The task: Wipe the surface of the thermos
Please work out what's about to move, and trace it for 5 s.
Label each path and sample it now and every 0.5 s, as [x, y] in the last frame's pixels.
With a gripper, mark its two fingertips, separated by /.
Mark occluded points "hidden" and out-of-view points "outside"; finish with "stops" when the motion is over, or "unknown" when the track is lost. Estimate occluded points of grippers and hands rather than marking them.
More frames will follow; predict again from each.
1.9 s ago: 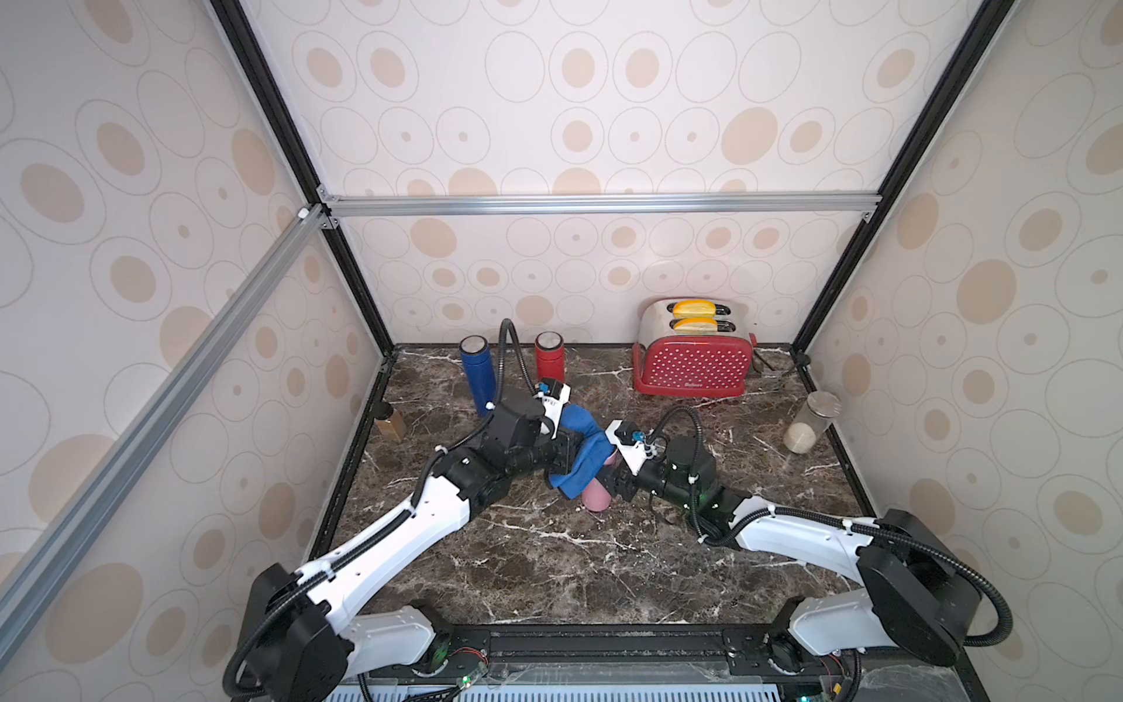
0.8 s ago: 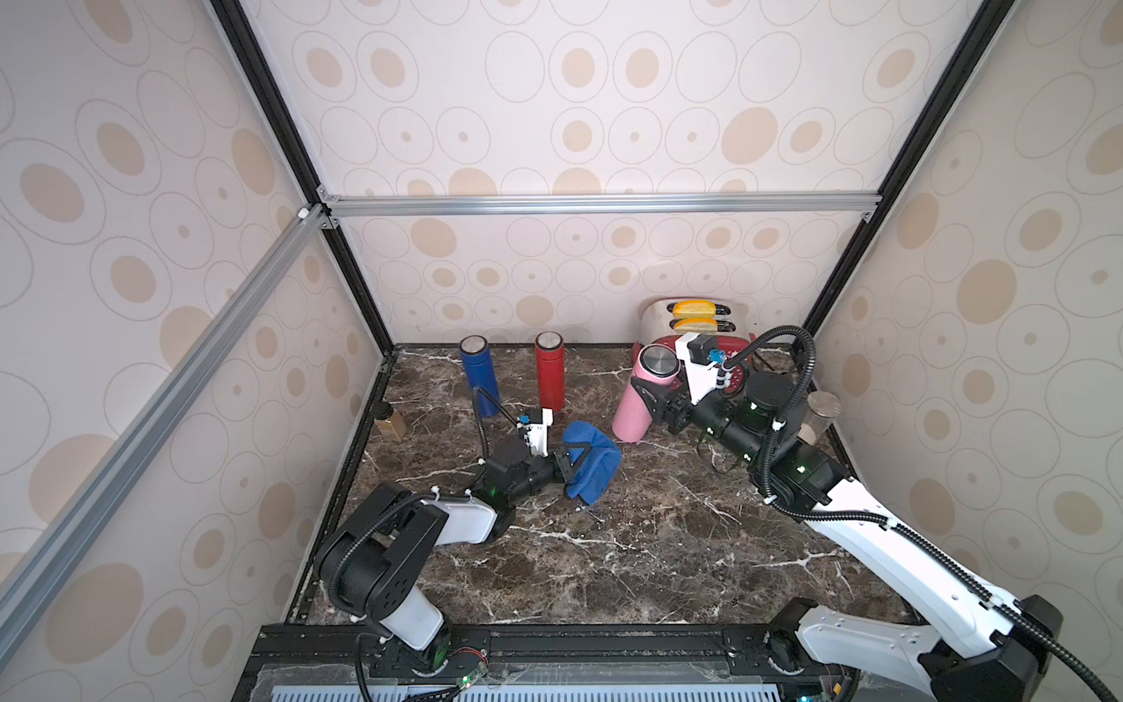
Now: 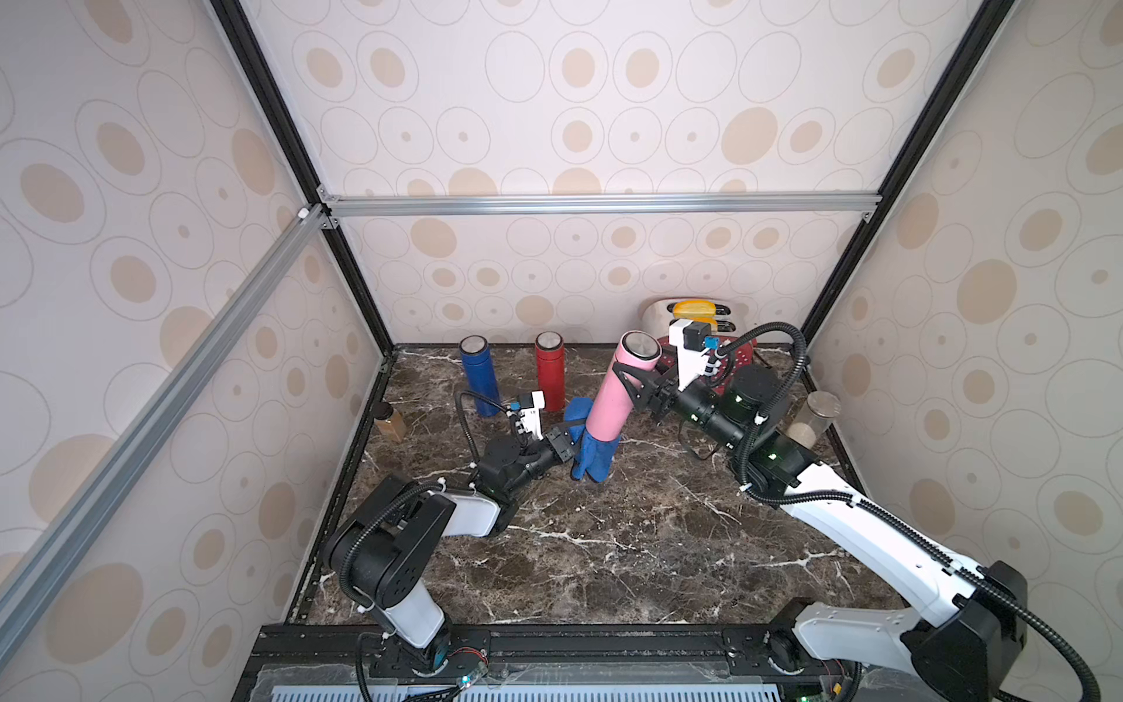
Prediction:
pink thermos: [621, 386] [609, 376] [632, 372] [628, 382] [625, 391] [619, 391] [610, 378] [609, 377] [601, 381] [595, 380] [605, 378]
left gripper: [581, 423]/[584, 428] [576, 419]/[579, 425] [584, 407]/[588, 412] [586, 405]/[589, 410] [587, 403]/[591, 408] [593, 411]/[596, 416] [605, 433]/[607, 438] [602, 441]/[604, 446] stops
right gripper: [614, 365]/[642, 356] [600, 355]/[628, 346] [623, 355]/[653, 347] [617, 365]/[647, 356] [611, 375]/[641, 365] [603, 376]/[633, 366] [593, 365]/[624, 356] [593, 362]/[625, 353] [586, 363]/[617, 354] [574, 358]/[607, 349] [586, 358]/[618, 349]

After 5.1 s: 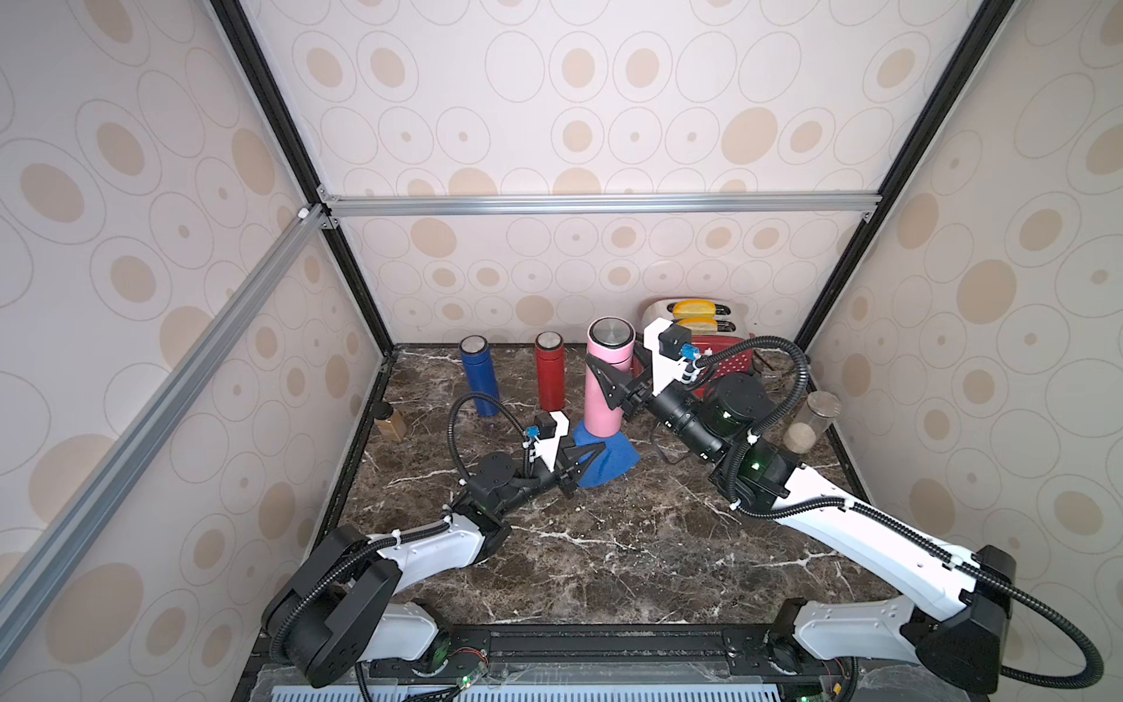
pink thermos: [607, 377] [590, 379] [604, 380] [622, 390] [640, 387] [629, 388] [618, 379] [613, 361] [615, 368] stops
blue cloth: [605, 455] [607, 455] [601, 455] [587, 456] [575, 487] [576, 501] stops
left gripper: [604, 444]/[605, 449] [602, 444]/[604, 449] [598, 444]/[600, 449] [588, 444]/[589, 449] [582, 472]/[580, 481] [574, 472]/[568, 495] [541, 468]/[536, 502] [525, 479]/[521, 511] [517, 481]/[515, 513] stops
right gripper: [588, 358]/[619, 349] [568, 356]/[602, 347] [585, 362]/[617, 353] [601, 374]/[635, 365] [617, 373]/[652, 365] [606, 372]/[638, 365] [601, 363]/[629, 358] [599, 347]/[627, 346] [601, 355]/[629, 353] stops

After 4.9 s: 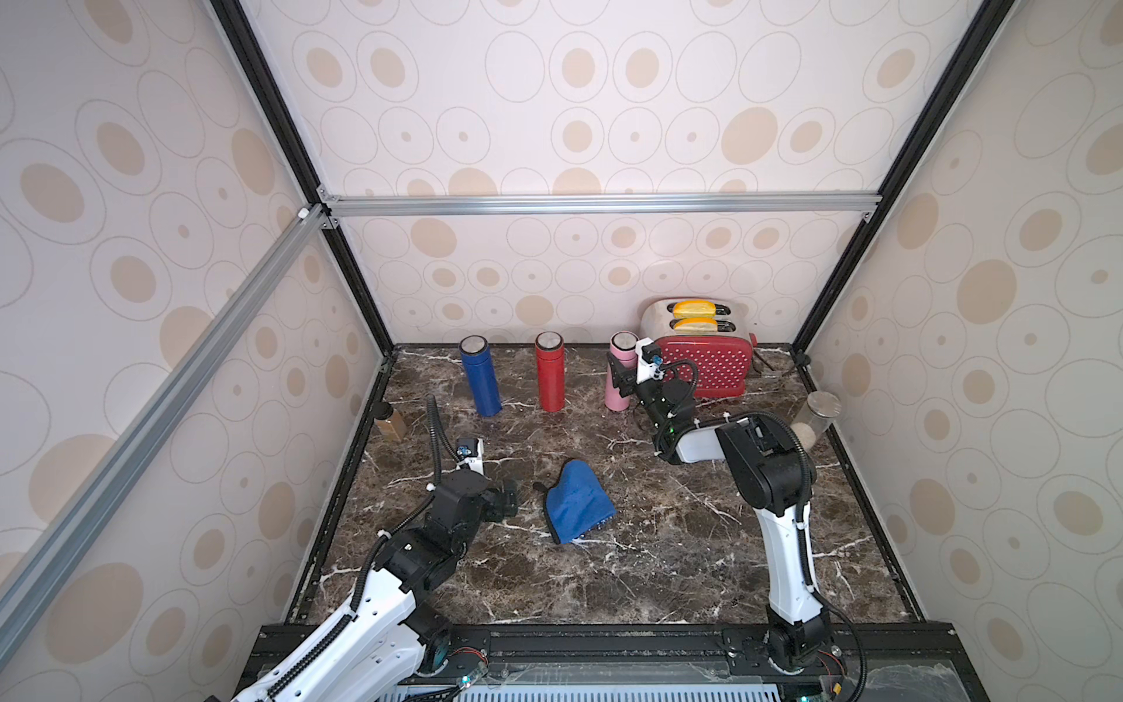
left gripper: [514, 483]/[512, 514] [514, 483]/[512, 514] [510, 484]/[508, 516] [495, 475]/[497, 505] [463, 462]/[469, 491] [458, 457]/[463, 484] [464, 450]/[467, 477] [464, 446]/[467, 473] stops
right gripper: [607, 358]/[635, 358] [607, 358]/[635, 358] [604, 362]/[638, 362] [619, 385]/[653, 385] [666, 427]/[692, 422] [700, 454]/[718, 442] [726, 457]/[742, 442] stops

